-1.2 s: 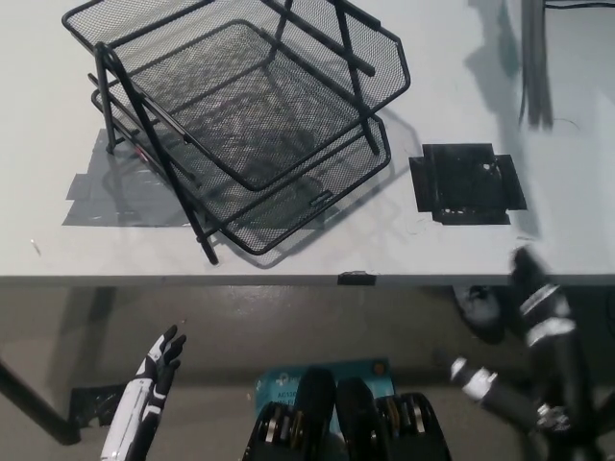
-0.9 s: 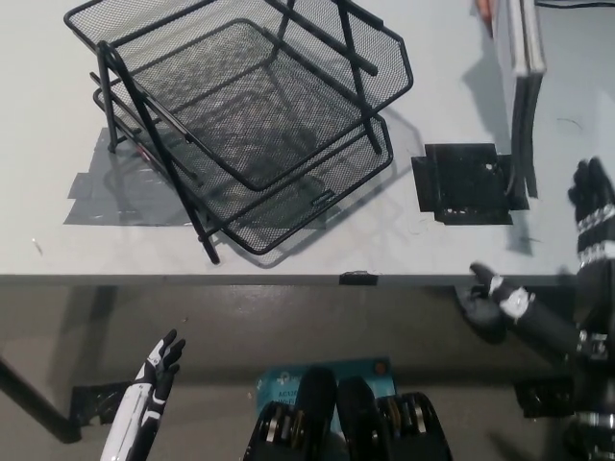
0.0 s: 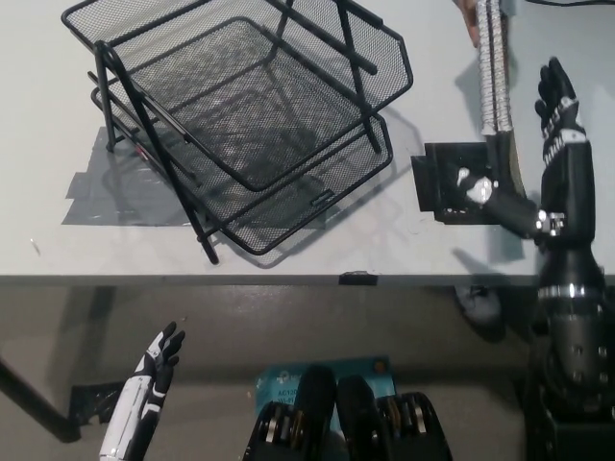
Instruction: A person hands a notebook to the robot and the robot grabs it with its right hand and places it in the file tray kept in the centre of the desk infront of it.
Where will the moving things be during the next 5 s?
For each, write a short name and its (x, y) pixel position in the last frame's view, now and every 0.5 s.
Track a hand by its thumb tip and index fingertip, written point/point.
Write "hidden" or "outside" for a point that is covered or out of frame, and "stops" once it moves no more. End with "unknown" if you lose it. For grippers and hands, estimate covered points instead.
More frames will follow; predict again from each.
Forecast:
brown and purple spiral notebook: (498, 72) (491, 60) (486, 46) (484, 51) (464, 41) (458, 36) (504, 37) (572, 14) hidden hidden (346, 21)
left robot hand: (176, 358)/(174, 323) (175, 352)/(173, 317) (175, 347)/(173, 311) (174, 342)/(172, 307) stops
right robot hand: (460, 172)/(554, 58) (443, 145)/(542, 31) (423, 124)/(529, 12) (426, 122)/(525, 14) (439, 105)/(518, 32) (452, 82)/(521, 46) (491, 54)/(567, 24) (580, 13)/(613, 0) (537, 0)/(566, 0) (436, 17)/(480, 8) (366, 54)/(396, 35)
human hand: (502, 14)/(477, 45) outside outside outside outside outside (408, 14)/(395, 54) outside outside outside outside

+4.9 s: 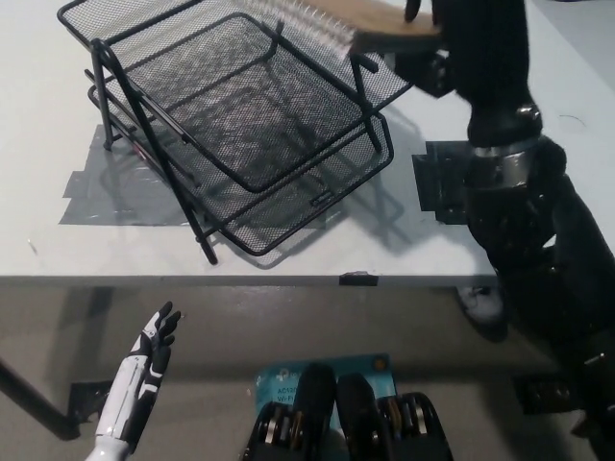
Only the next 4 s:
brown and purple spiral notebook: (356, 5) (306, 85) (296, 96) (277, 67) (264, 29) (262, 23) (267, 34) (263, 58) (249, 50)
black mesh sliding file tray: (240, 60) (240, 60) (231, 59) (220, 51) (213, 43) stops
left robot hand: (172, 338)/(170, 303) (173, 337)/(171, 302) (176, 337)/(174, 303) (178, 332)/(176, 298) (180, 333)/(178, 299) (182, 333)/(180, 299) (184, 332)/(182, 299) (184, 328)/(183, 294) (185, 325)/(184, 291)
right robot hand: (370, 40)/(409, 19) (351, 110)/(344, 96) (332, 120)/(319, 109) (307, 91)/(293, 82) (306, 53)/(296, 37) (307, 44)/(307, 20) (307, 62)/(316, 43) (302, 95)/(308, 79) (282, 86)/(287, 69)

